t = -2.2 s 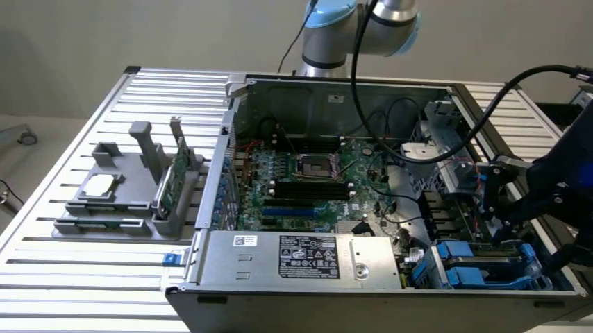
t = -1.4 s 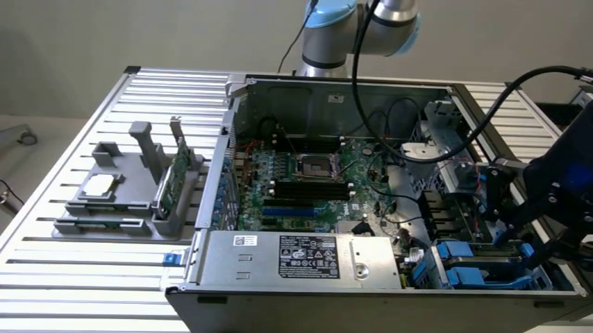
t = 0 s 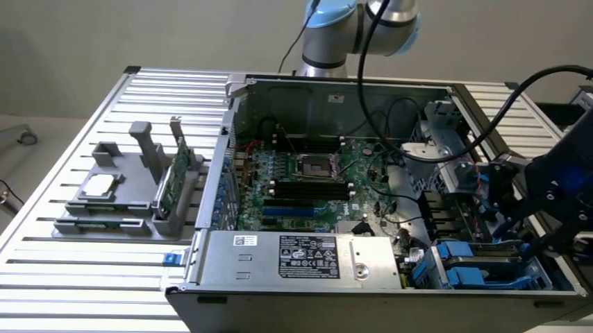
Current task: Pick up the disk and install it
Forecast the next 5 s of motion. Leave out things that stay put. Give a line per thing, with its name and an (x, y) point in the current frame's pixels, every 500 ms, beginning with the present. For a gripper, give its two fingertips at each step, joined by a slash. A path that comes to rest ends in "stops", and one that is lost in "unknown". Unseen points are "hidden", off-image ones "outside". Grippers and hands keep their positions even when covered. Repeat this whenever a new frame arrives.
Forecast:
gripper: (520, 255)/(496, 237) (520, 251)/(497, 233) (521, 248)/(498, 229) (520, 245)/(498, 227) (518, 243)/(497, 225) (519, 243)/(498, 224) (518, 242)/(498, 224) (515, 240)/(500, 227) (514, 238)/(505, 230) stops

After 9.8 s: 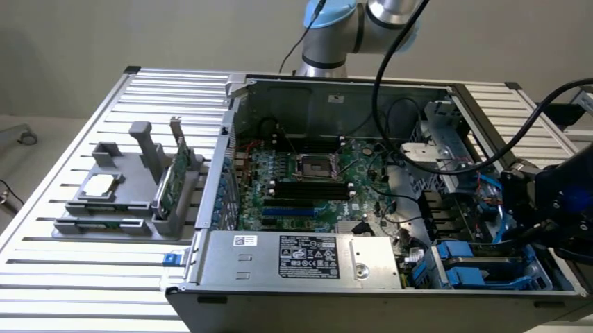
gripper: (511, 243)/(506, 238) (510, 242)/(506, 238) (508, 241)/(504, 236) (505, 241)/(500, 237) (499, 241)/(495, 236) (498, 240)/(493, 236) (499, 240)/(495, 236) (501, 243)/(497, 238) (504, 249)/(500, 244) (504, 253)/(500, 249) (493, 254)/(488, 249)

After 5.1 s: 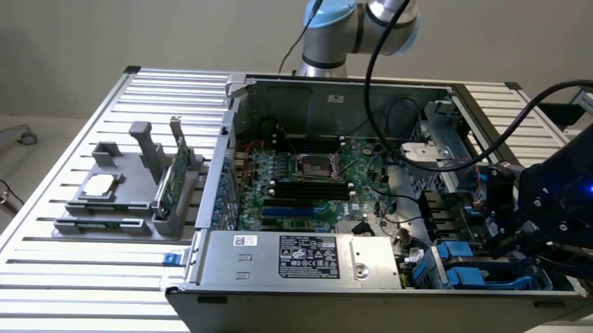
gripper: (492, 254)/(487, 249) (492, 254)/(487, 249) (493, 256)/(488, 251) (494, 261)/(490, 256) (495, 260)/(491, 255) (501, 254)/(497, 249) (505, 252)/(501, 247) (503, 250)/(499, 244) (497, 250)/(493, 245) stops

